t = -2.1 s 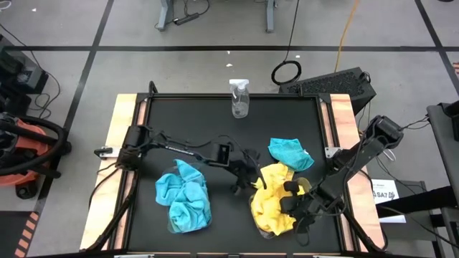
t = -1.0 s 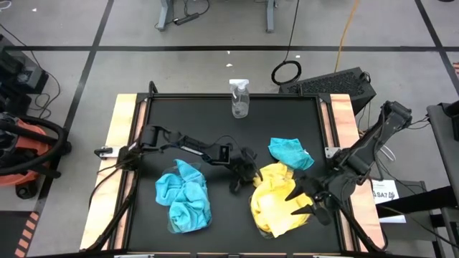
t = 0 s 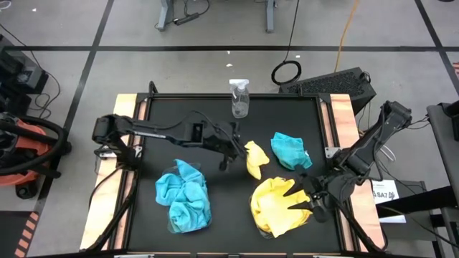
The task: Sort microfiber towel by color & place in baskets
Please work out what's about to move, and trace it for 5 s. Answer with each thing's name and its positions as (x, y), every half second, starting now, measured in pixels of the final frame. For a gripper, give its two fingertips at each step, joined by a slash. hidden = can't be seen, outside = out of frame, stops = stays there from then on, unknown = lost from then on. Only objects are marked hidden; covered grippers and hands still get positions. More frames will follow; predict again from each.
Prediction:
yellow microfiber towel: (255, 158) (253, 163) (250, 168) (247, 173) (245, 181) (245, 186) (259, 186) (282, 183) (298, 182) (291, 192) (289, 193)
robot's left gripper: (248, 152)/(248, 152) (245, 149)/(245, 149) (241, 153)/(241, 153) (241, 161)/(241, 161) (242, 170)/(242, 170) (243, 169)/(243, 169) (247, 166)/(241, 177) (246, 166)/(239, 179) (246, 162)/(240, 175) (246, 156)/(241, 169) (248, 149)/(243, 162)
robot's right gripper: (288, 208)/(284, 197) (280, 200)/(278, 189) (266, 177)/(269, 158) (258, 179)/(257, 160) (246, 186)/(244, 168) (250, 188)/(249, 187) (266, 200)/(266, 199) (297, 191)/(297, 191) (309, 188)/(309, 188) (296, 200)/(296, 200) (293, 202)/(293, 202)

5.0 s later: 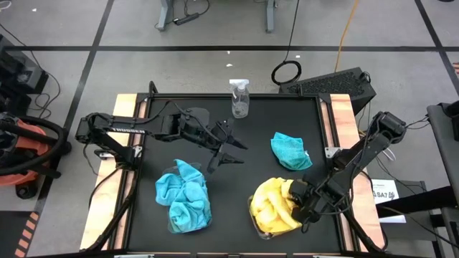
teal microfiber towel: (290, 151) (290, 151) (290, 151) (290, 151) (290, 151) (290, 151) (290, 151) (289, 151) (288, 151) (270, 149) (258, 140)
robot's left gripper: (248, 149)/(243, 162) (249, 149)/(245, 163) (259, 151)/(257, 163) (264, 150)/(262, 161) (263, 151)/(261, 162) (256, 157)/(253, 168) (254, 158)/(251, 169) (252, 162)/(248, 172) (251, 161)/(248, 172) (257, 155)/(254, 166) (266, 139)/(263, 158)
robot's right gripper: (293, 202)/(293, 202) (293, 206)/(295, 202) (293, 213)/(296, 201) (296, 218)/(298, 206) (299, 184)/(305, 172) (296, 177)/(301, 167) (294, 161)/(299, 152) (290, 160)/(295, 152) (287, 158)/(288, 157) (274, 148)/(274, 148) (265, 141)/(265, 141)

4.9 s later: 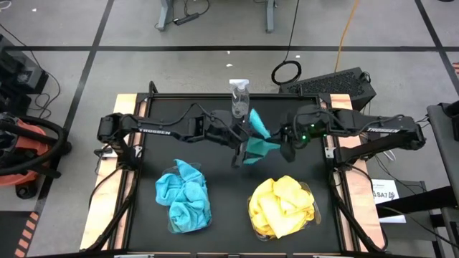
teal microfiber towel: (258, 139) (257, 143) (252, 152) (236, 159) (203, 171) (194, 178) (190, 179) (188, 181) stops
robot's left gripper: (266, 140)/(263, 157) (261, 126)/(261, 147) (264, 140)/(262, 154) (249, 151)/(249, 152) (209, 168)/(209, 169) (199, 173)/(199, 174) (192, 177)/(191, 178) (190, 177)/(189, 183) (189, 171)/(187, 185) (187, 168)/(184, 182) (189, 179)/(187, 187)
robot's right gripper: (264, 141)/(264, 141) (262, 145)/(262, 145) (257, 148)/(257, 148) (260, 164)/(258, 156) (264, 176)/(259, 161) stops

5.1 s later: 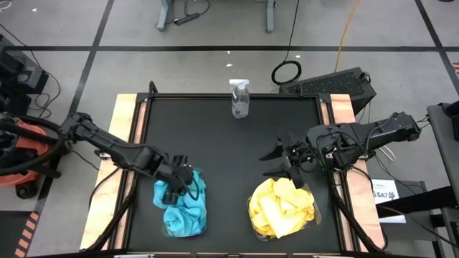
robot's left gripper: (189, 183)/(187, 189) (187, 187)/(186, 191) (181, 178)/(178, 187) (176, 161)/(174, 172) (168, 144)/(166, 155) (157, 127)/(157, 138) (164, 134)/(165, 143) (170, 138)/(170, 147) (175, 144)/(176, 154) stops
robot's right gripper: (263, 174)/(259, 161) (260, 178)/(257, 165) (261, 178)/(257, 165) (265, 175)/(261, 161) (282, 162)/(276, 148) (304, 148)/(299, 132) (300, 150)/(297, 137) (292, 156)/(290, 144) (293, 154)/(292, 141) (293, 148)/(292, 137) (289, 151)/(290, 140)

